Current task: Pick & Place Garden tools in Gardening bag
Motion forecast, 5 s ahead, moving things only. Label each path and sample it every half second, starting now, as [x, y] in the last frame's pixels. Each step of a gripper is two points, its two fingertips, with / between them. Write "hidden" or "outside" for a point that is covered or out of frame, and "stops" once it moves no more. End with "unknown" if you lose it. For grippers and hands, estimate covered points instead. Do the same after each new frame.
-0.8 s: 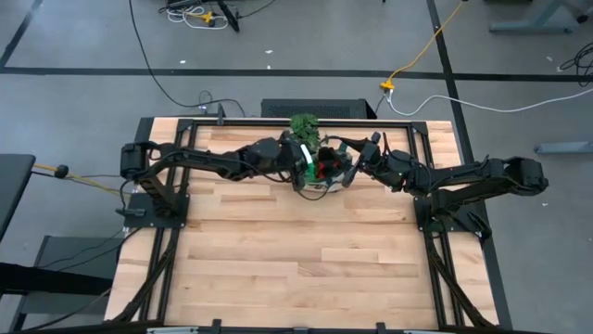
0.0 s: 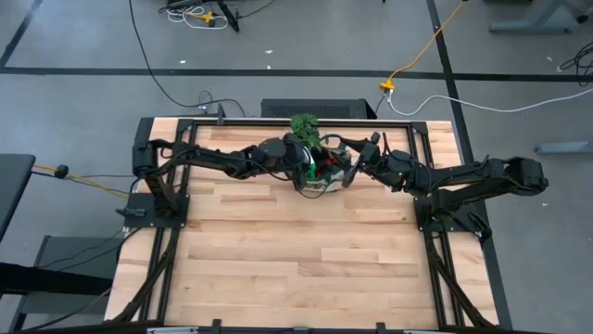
robot's left gripper: [315, 156]/[317, 163] [316, 158]/[318, 165] [312, 154]/[317, 170] [308, 150]/[313, 166] [300, 152]/[305, 168] [296, 150]/[302, 166] [286, 148]/[293, 164] [265, 152]/[272, 168] [243, 161]/[248, 178] [240, 174]/[243, 191] [241, 182]/[243, 198]
robot's right gripper: [332, 152]/[340, 140] [331, 153]/[339, 140] [331, 153]/[339, 141] [331, 153]/[339, 141] [331, 154]/[339, 142] [331, 154]/[339, 142] [331, 155]/[339, 143] [332, 172]/[337, 157] [348, 188]/[351, 173] [354, 199]/[355, 184] [355, 203]/[355, 189]

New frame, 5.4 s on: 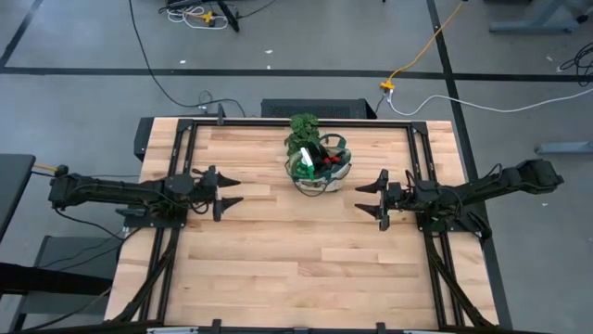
robot's left gripper: [241, 184]/[243, 198] [240, 183]/[243, 198] [232, 172]/[233, 188] [230, 171]/[231, 186] [228, 164]/[231, 178] [227, 160]/[231, 175] [233, 172]/[234, 187] [234, 177]/[234, 193] stops
robot's right gripper: [355, 204]/[355, 190] [364, 198]/[364, 183] [401, 180]/[398, 165] [403, 178]/[400, 163] [379, 191]/[380, 175] [373, 202]/[372, 187] stops

